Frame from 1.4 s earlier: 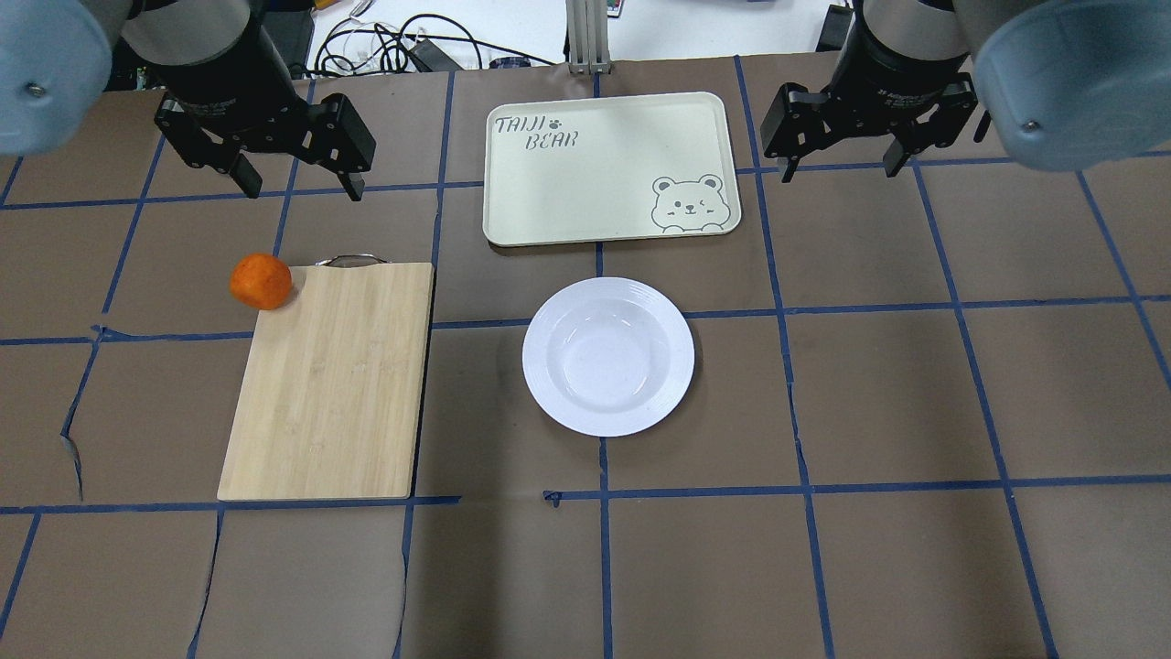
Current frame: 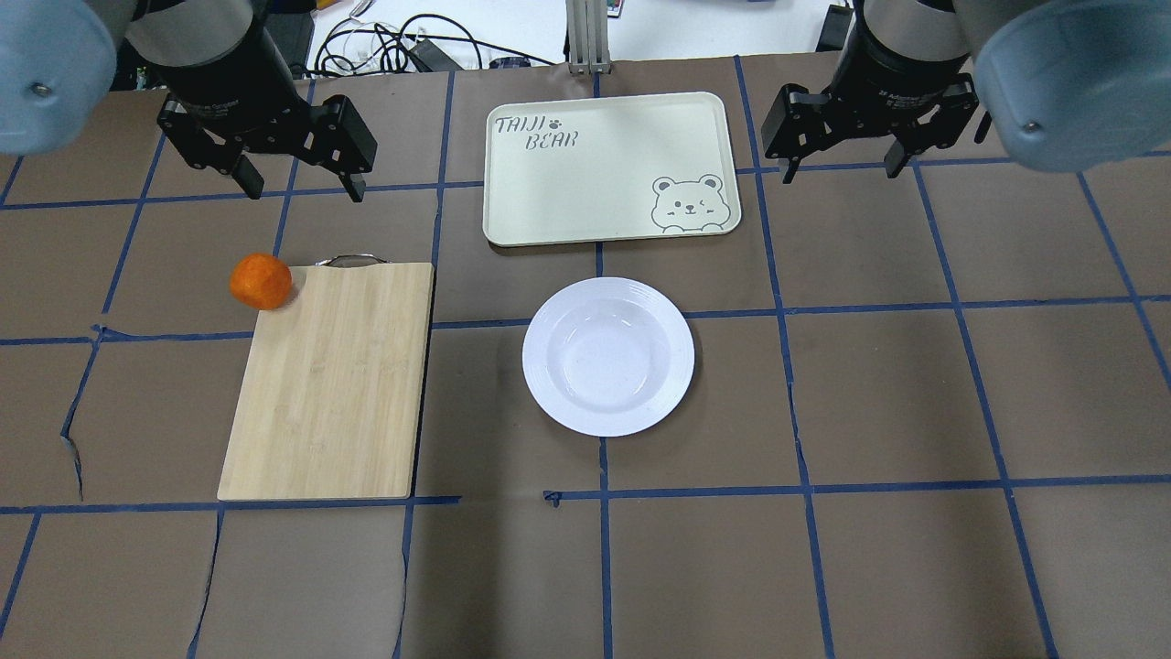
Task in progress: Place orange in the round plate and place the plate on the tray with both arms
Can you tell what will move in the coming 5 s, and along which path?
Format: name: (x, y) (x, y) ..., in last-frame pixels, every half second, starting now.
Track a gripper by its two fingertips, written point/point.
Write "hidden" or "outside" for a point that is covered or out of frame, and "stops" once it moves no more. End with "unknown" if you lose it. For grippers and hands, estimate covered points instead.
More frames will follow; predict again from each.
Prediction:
orange: (262, 282) (262, 282) (262, 282) (262, 282) (262, 282) (262, 282) (262, 282) (262, 282) (262, 282) (259, 270) (289, 272)
robot's left gripper: (263, 192)/(356, 194) (263, 191)/(356, 192) (262, 192)/(354, 194) (261, 197)/(352, 199) (226, 208)/(312, 209) (206, 221)/(272, 238) (219, 254)/(273, 275) (230, 267)/(279, 286) (237, 273)/(281, 290) (234, 260)/(272, 274) (259, 272)/(300, 276)

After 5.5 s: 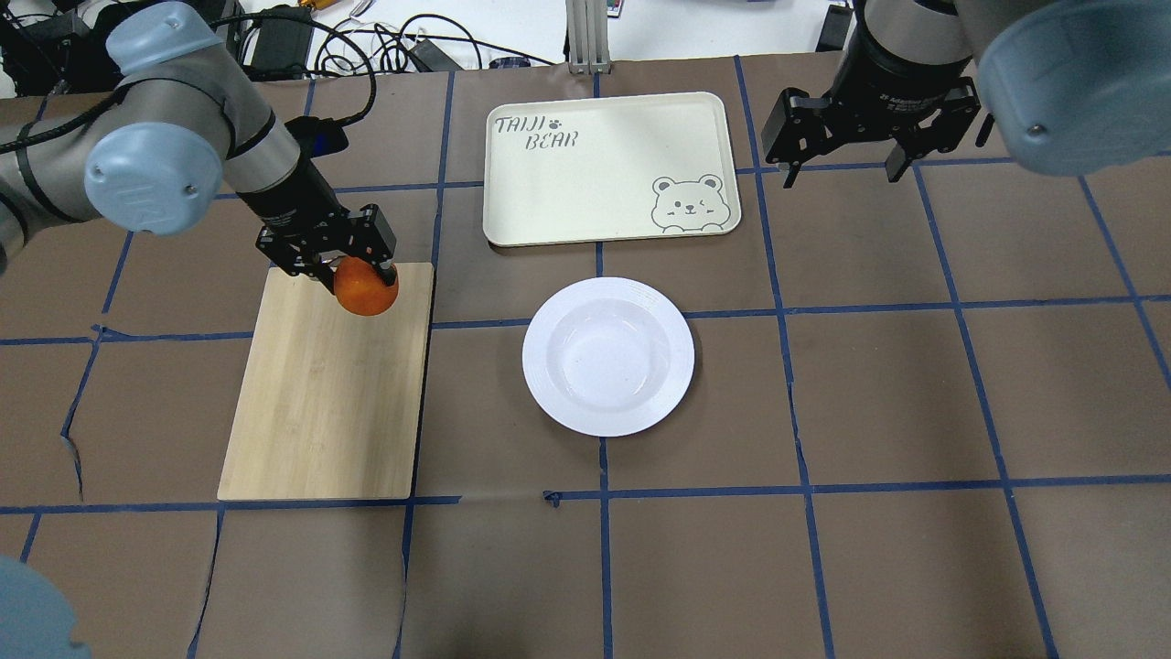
orange: (366, 284) (443, 289) (526, 300) (577, 328) (623, 353) (627, 351) (629, 350) (629, 350) (629, 350) (624, 352) (613, 357)
robot's left gripper: (341, 289)/(389, 280) (418, 296)/(469, 281) (505, 309)/(553, 285) (579, 338)/(622, 309) (589, 358)/(643, 323) (550, 304)/(613, 272) (460, 227)/(541, 207) (366, 211)/(460, 209) (310, 229)/(405, 229) (232, 212)/(325, 207) (200, 184)/(293, 183)
robot's right gripper: (789, 179)/(885, 175) (789, 180)/(885, 176) (789, 181)/(885, 177) (788, 181)/(885, 177) (788, 182)/(884, 178) (783, 181)/(876, 179) (759, 191)/(838, 199) (700, 264)/(763, 276) (668, 322)/(724, 335) (655, 336)/(710, 349) (643, 342)/(699, 358)

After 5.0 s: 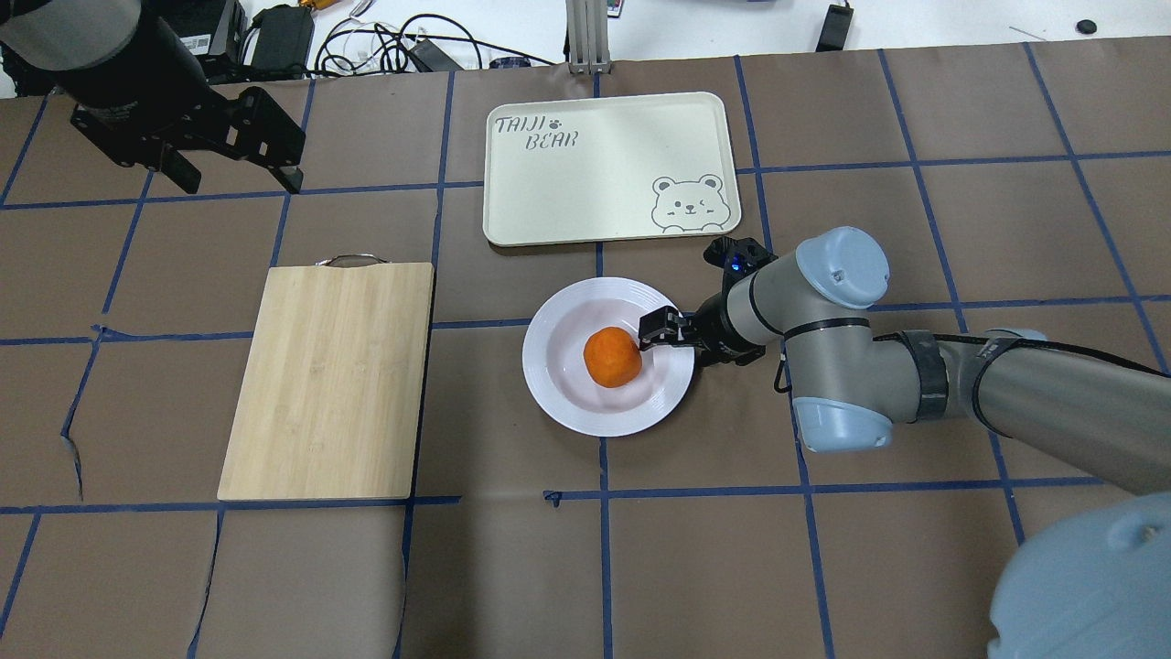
orange: (613, 357) (613, 357) (621, 351) (627, 347) (625, 347) (615, 343) (600, 323) (585, 286) (585, 229) (589, 167) (590, 150)
white round plate: (608, 357) (608, 357) (611, 352) (611, 348) (608, 347) (606, 345) (607, 328) (613, 294) (616, 237) (618, 174) (616, 157)
robot's left gripper: (202, 186)/(295, 185) (180, 146)/(277, 146) (240, 160)/(334, 161) (265, 162)/(357, 161) stops
robot's right gripper: (643, 342)/(699, 358) (651, 346)/(701, 360) (658, 351)/(691, 360) (656, 357)/(678, 363) (655, 356)/(669, 361) (651, 353)/(658, 356) (656, 337)/(664, 339) (662, 301)/(666, 303) (678, 226)/(682, 228) (669, 158)/(673, 160) (660, 167)/(663, 169)

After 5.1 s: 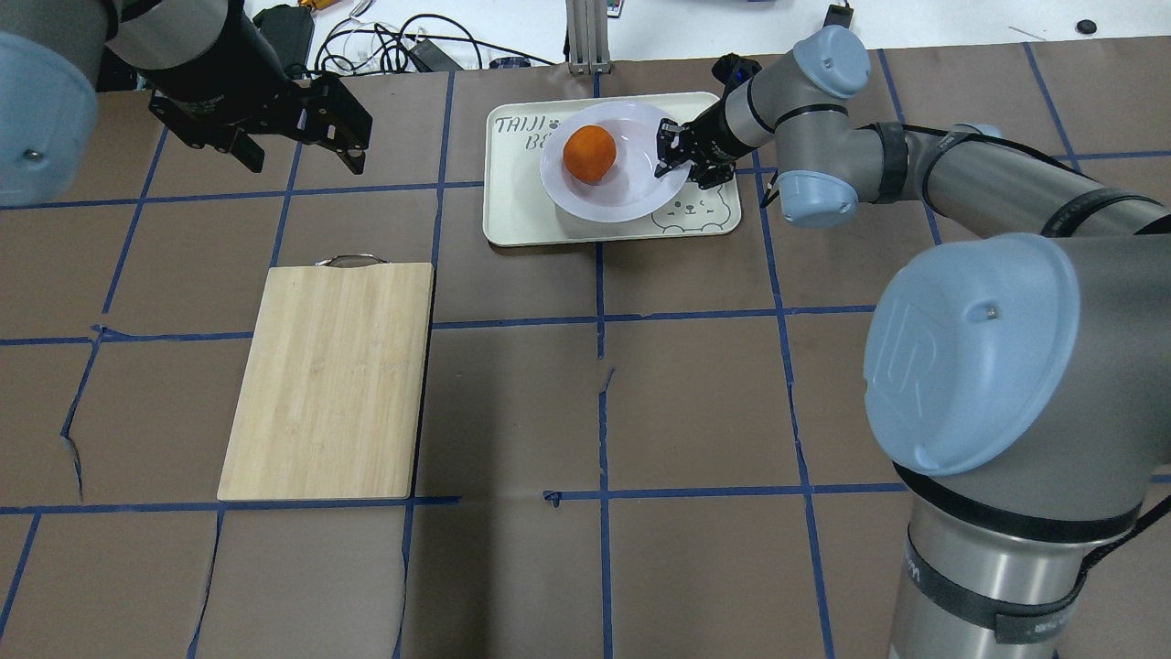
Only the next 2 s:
robot's right gripper: (659, 170)/(663, 172) (655, 152)/(681, 168) (695, 105)/(748, 129) (777, 87)/(856, 99) (801, 119)/(898, 118)

